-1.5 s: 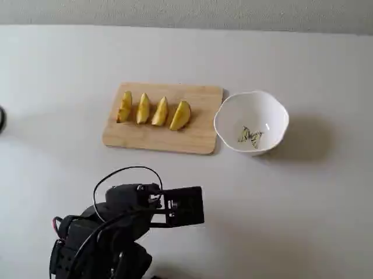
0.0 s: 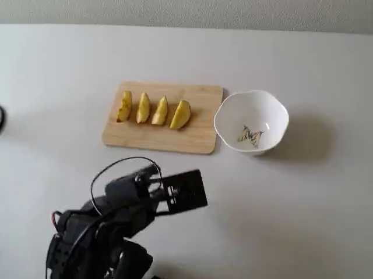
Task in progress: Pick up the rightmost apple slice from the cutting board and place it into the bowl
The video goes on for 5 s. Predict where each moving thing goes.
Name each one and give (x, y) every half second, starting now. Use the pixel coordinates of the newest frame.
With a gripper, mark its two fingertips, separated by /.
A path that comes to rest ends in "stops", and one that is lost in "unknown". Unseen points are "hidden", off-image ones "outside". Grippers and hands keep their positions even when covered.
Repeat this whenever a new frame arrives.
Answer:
apple slice with red peel: (181, 115) (181, 115) (181, 115) (181, 115) (183, 117) (185, 118) (182, 119) (181, 119) (190, 92) hidden (249, 137)
black robot gripper: (157, 168)/(161, 192) (165, 147)/(152, 146) (194, 133)/(175, 126) (200, 131)/(175, 123) (200, 129)/(176, 121) (200, 127)/(177, 120) (194, 126)/(173, 119) (194, 126)/(173, 119) (207, 99)/(185, 93) (274, 114)/(252, 113) (268, 123)/(245, 121)

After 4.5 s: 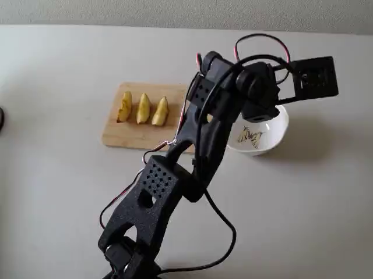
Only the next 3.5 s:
black robot gripper: (274, 114)/(252, 113) (268, 123)/(245, 121) (172, 2)/(194, 70) (57, 27)/(86, 108) (109, 140)/(113, 171) (150, 182)/(152, 199) (159, 182)/(160, 205) (159, 185)/(160, 204)

